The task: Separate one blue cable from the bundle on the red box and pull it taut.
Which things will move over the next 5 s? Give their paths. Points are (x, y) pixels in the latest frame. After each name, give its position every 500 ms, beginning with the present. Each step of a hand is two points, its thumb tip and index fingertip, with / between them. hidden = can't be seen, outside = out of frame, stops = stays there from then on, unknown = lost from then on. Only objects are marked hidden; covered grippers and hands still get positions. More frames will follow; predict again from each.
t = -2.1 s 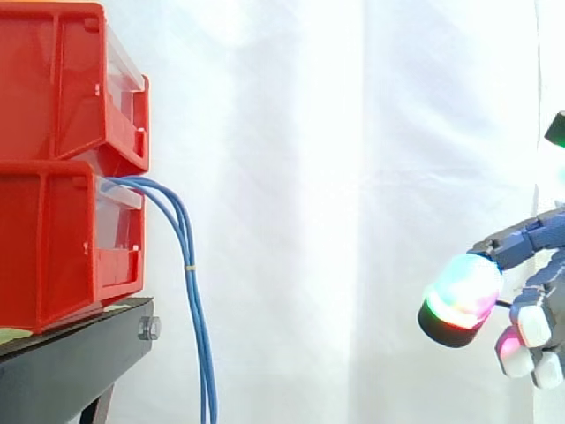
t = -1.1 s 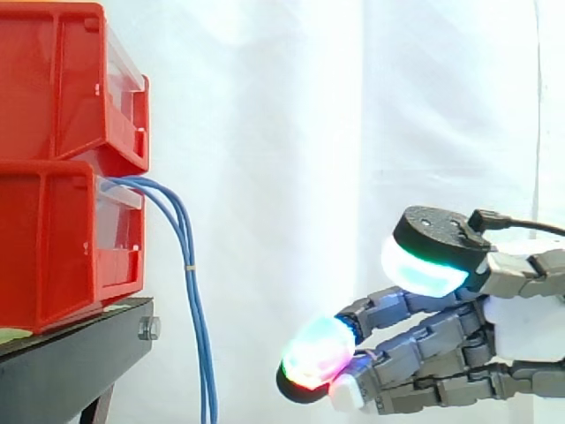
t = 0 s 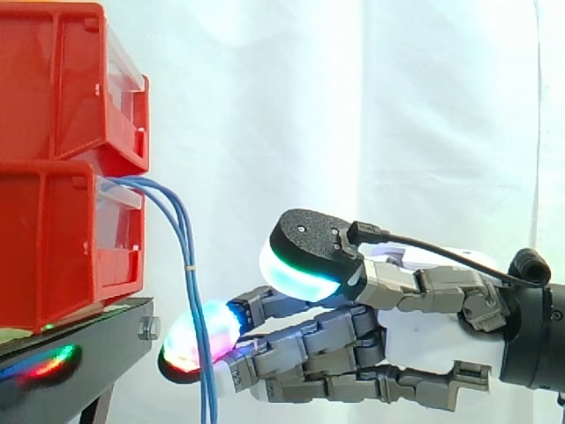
blue cable with yellow tag: (190, 268) (192, 268) (195, 269) (210, 265) (241, 247) (254, 234) (245, 244) (218, 253) (184, 256) (165, 252) (169, 251)
bundle of blue cables: (191, 270) (192, 271) (194, 272) (210, 268) (239, 250) (252, 237) (244, 247) (217, 257) (183, 264) (165, 258) (168, 258)
five-fingered robot hand: (276, 269)/(178, 347) (275, 278)/(179, 359) (274, 286)/(180, 371) (278, 254)/(185, 340) (277, 174)/(181, 250) (269, 142)/(169, 213) (269, 162)/(170, 242) (257, 196)/(160, 270) (242, 225)/(135, 296) (215, 236)/(109, 279) (221, 212)/(114, 278)

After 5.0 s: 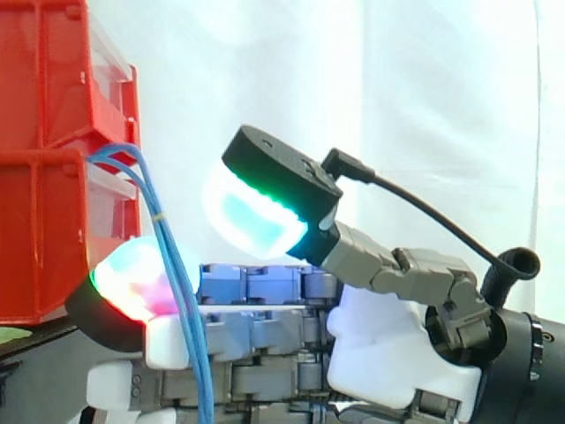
blue cable with yellow tag: (169, 251) (177, 262) (169, 261) (171, 256) (190, 254) (224, 251) (251, 243) (273, 238) (280, 236) (283, 235) (286, 233)
bundle of blue cables: (168, 258) (175, 270) (168, 269) (171, 266) (191, 263) (224, 257) (251, 249) (271, 243) (278, 240) (282, 238) (285, 236)
five-fingered robot hand: (221, 212)/(114, 278) (268, 346)/(159, 419) (236, 283)/(102, 369) (231, 270)/(95, 363) (219, 217)/(99, 299) (230, 195)/(126, 263) (244, 184)/(154, 242) (259, 215)/(185, 246) (266, 205)/(197, 247) (270, 185)/(204, 246) (274, 170)/(211, 244)

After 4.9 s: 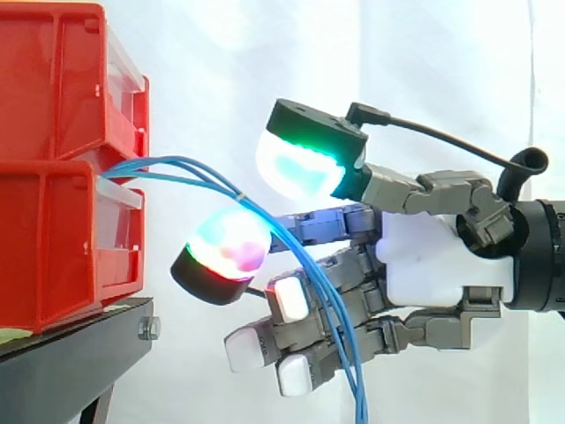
blue cable with yellow tag: (285, 234) (290, 231) (295, 228) (297, 226) (290, 232) (290, 233) (298, 228) (307, 222) (312, 223) (315, 227) (317, 230)
bundle of blue cables: (284, 237) (289, 234) (293, 231) (295, 230) (288, 235) (288, 236) (296, 231) (304, 226) (309, 227) (312, 231) (315, 234)
five-fingered robot hand: (274, 170)/(210, 245) (277, 172)/(216, 242) (281, 174)/(222, 238) (280, 179)/(227, 237) (282, 208)/(225, 244) (289, 221)/(228, 246) (296, 214)/(237, 238) (304, 208)/(246, 231) (313, 210)/(252, 231) (324, 220)/(257, 237) (331, 222)/(262, 242)

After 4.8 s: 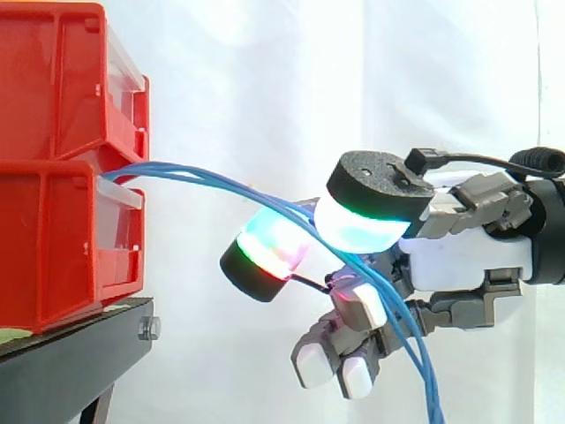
blue cable with yellow tag: (316, 230) (318, 230) (321, 231) (323, 229) (323, 225) (323, 221) (320, 223) (317, 223) (323, 217) (329, 211) (331, 206)
bundle of blue cables: (314, 233) (316, 234) (318, 235) (317, 238) (313, 245) (309, 248) (309, 240) (309, 238) (320, 229) (331, 220) (324, 227)
five-fingered robot hand: (330, 225)/(260, 240) (332, 218)/(266, 245) (334, 210)/(272, 250) (339, 213)/(275, 250) (347, 231)/(272, 243) (346, 229)/(270, 238) (325, 195)/(271, 244) (326, 215)/(275, 247) (325, 202)/(277, 238) (323, 189)/(279, 230) (322, 179)/(281, 222)

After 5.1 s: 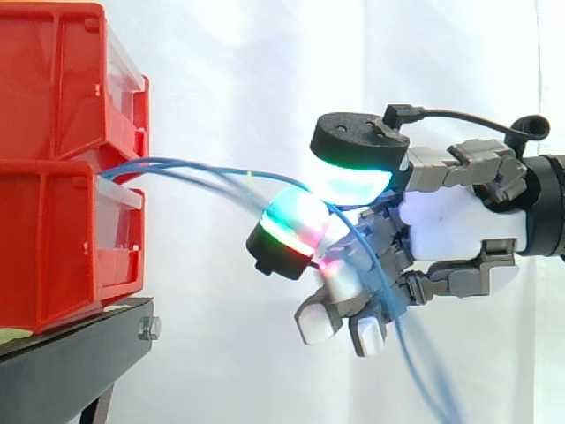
blue cable with yellow tag: (329, 207) (316, 209) (297, 267) (307, 280) (321, 279) (322, 262) (320, 254) (321, 251) stops
bundle of blue cables: (308, 242) (186, 267) (168, 264) (197, 264) (192, 263) stops
five-fingered robot hand: (323, 180)/(282, 221) (327, 200)/(284, 233) (359, 287)/(325, 322) (384, 308)/(352, 344) (414, 317)/(379, 348) (410, 303)/(374, 329) (406, 295)/(370, 321) stops

